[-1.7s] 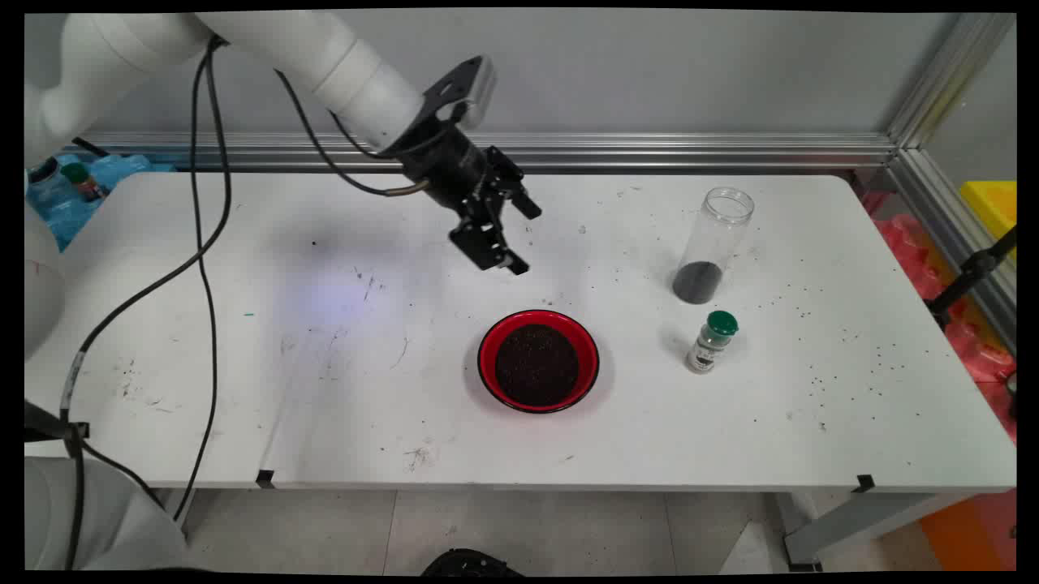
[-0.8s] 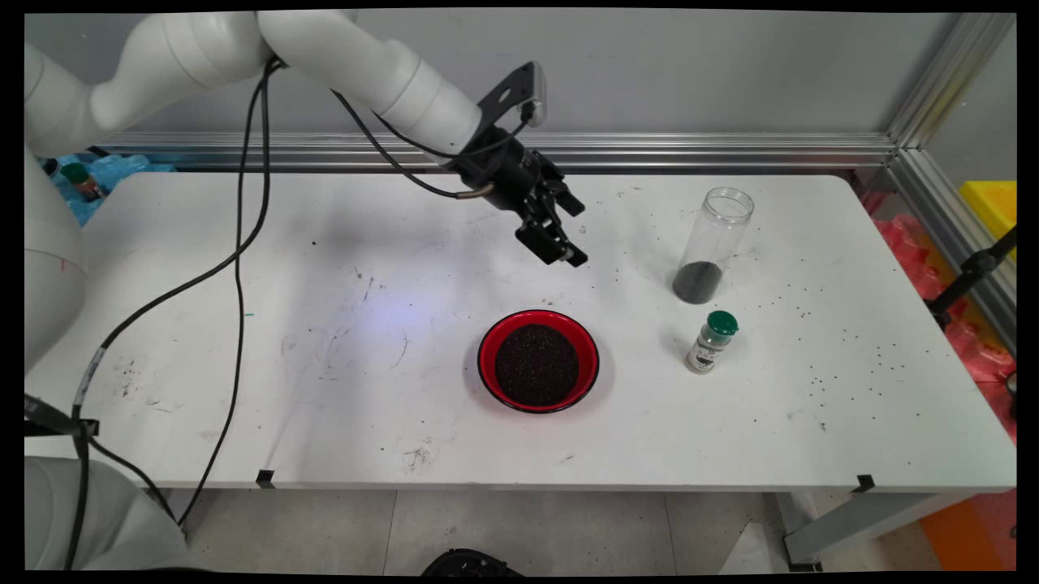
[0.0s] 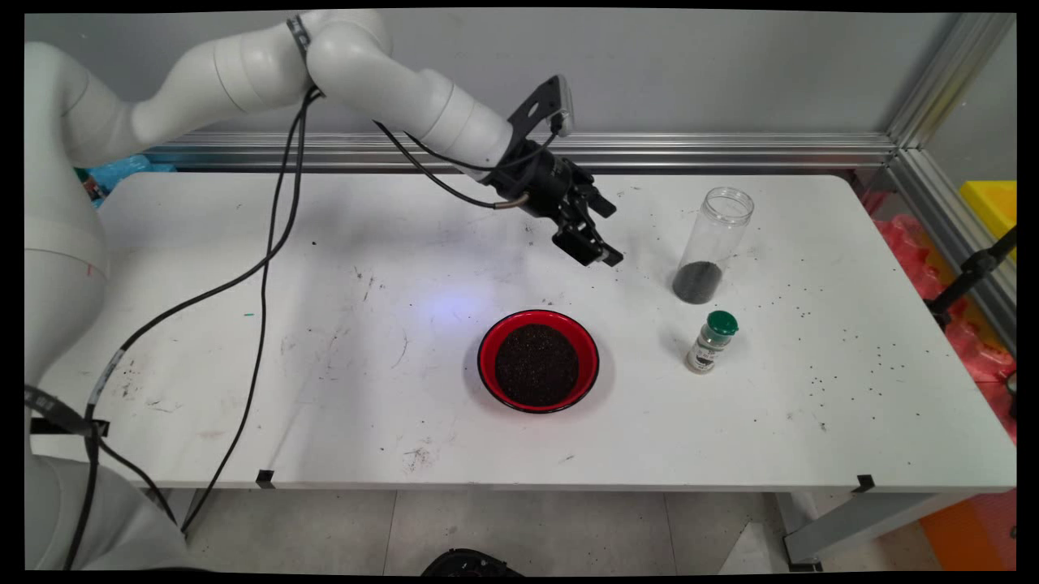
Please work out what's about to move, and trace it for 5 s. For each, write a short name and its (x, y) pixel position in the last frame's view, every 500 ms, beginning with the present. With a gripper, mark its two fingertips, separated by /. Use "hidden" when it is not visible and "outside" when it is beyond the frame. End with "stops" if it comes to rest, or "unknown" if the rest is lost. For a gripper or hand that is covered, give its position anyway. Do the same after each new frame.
black two-finger gripper: (617, 260)/(612, 213) (638, 263)/(630, 217) (658, 268)/(649, 223) (678, 273)/(666, 229) (690, 275)/(677, 234) (701, 278)/(688, 239) (709, 281)/(696, 243) (713, 282)/(702, 248) (711, 279)/(705, 255) (708, 279)/(703, 255) (712, 268)/(709, 243)

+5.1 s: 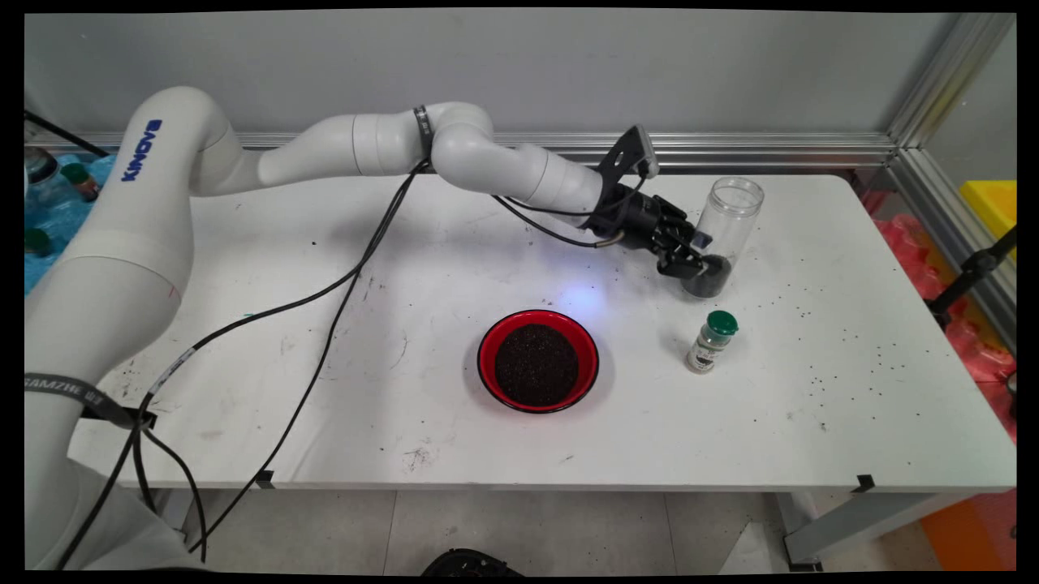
clear plastic jar with dark grains: (722, 237) (721, 214) (709, 194) (678, 180) (648, 166) (623, 161) (605, 165) (593, 176) (587, 192) (583, 201) (581, 203)
black two-finger gripper: (713, 266)/(709, 242) (712, 245)/(709, 218) (698, 227)/(698, 199) (666, 213)/(668, 186) (634, 200)/(639, 173) (609, 195)/(616, 167) (592, 199)/(601, 169) (579, 212)/(590, 178) (574, 227)/(587, 190) stops

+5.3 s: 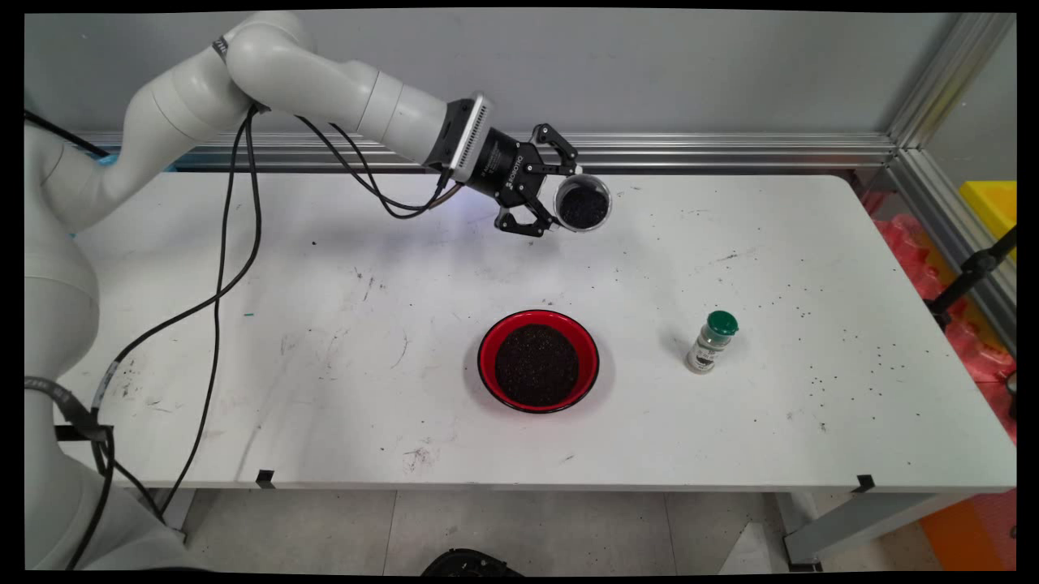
clear plastic jar with dark grains: (581, 203) (579, 210) (578, 217) (575, 227) (571, 237) (575, 239) (579, 241) (583, 242) (587, 241) (594, 239) (600, 237)
black two-finger gripper: (573, 227)/(591, 185) (574, 226)/(596, 185) (571, 227)/(597, 191) (571, 230)/(597, 202) (570, 234)/(596, 213) (576, 232)/(601, 215) (583, 230)/(607, 217) (590, 228)/(612, 220) (599, 227)/(618, 222) (607, 227)/(625, 224) (616, 225)/(632, 224)

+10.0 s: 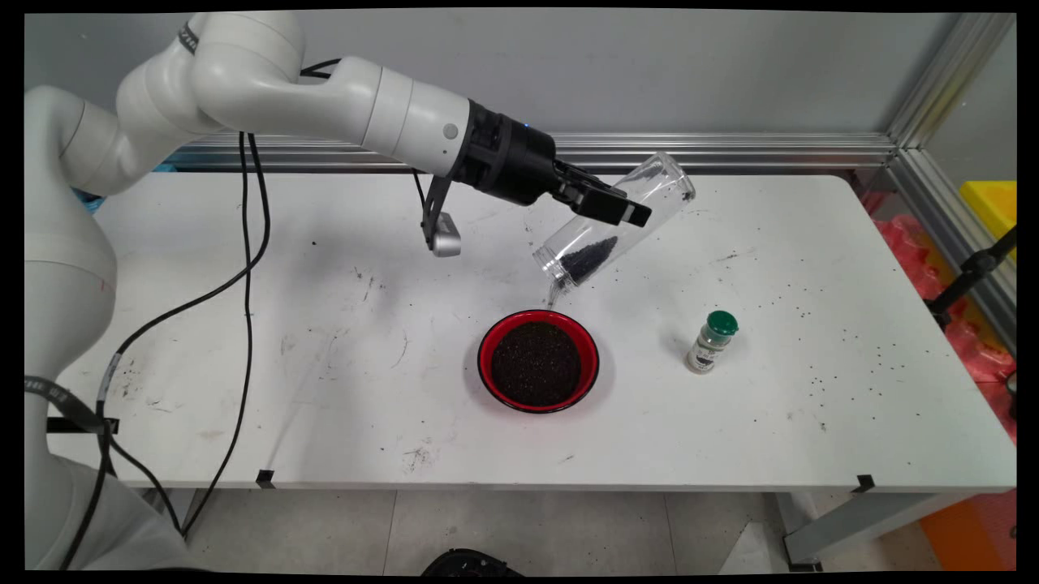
clear plastic jar with dark grains: (614, 222) (612, 222) (611, 222) (610, 222) (607, 219) (599, 223) (591, 229) (589, 222) (595, 214) (612, 202) (633, 188)
black two-finger gripper: (632, 221)/(648, 217) (630, 219)/(647, 216) (629, 217)/(645, 214) (626, 214)/(644, 210) (614, 206)/(640, 198) (598, 210)/(633, 195) (588, 222)/(625, 198) (583, 225)/(620, 192) (586, 231)/(621, 186) (599, 230)/(627, 182) (618, 225)/(635, 176)

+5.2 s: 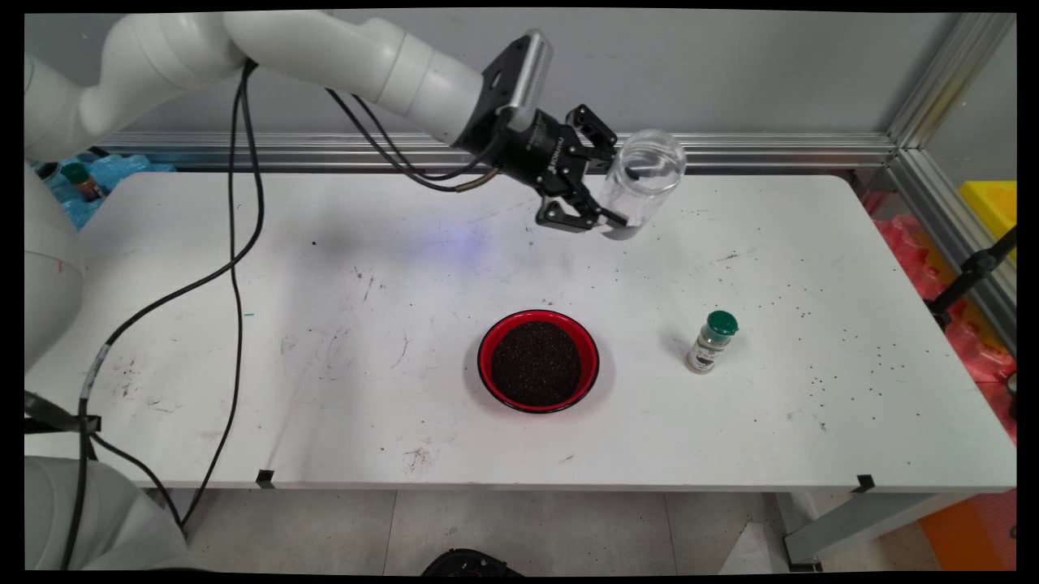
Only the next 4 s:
clear plastic jar with dark grains: (641, 182) (669, 180) (695, 180) (706, 194) (708, 201) (712, 216) (716, 230) (714, 237) (714, 241)
black two-finger gripper: (625, 222)/(638, 174) (656, 221)/(661, 177) (685, 222)/(682, 182) (697, 232)/(691, 197) (700, 237)/(690, 206) (707, 249)/(695, 221) (713, 260)/(699, 235) (713, 266)/(698, 242) (713, 271)/(698, 244)

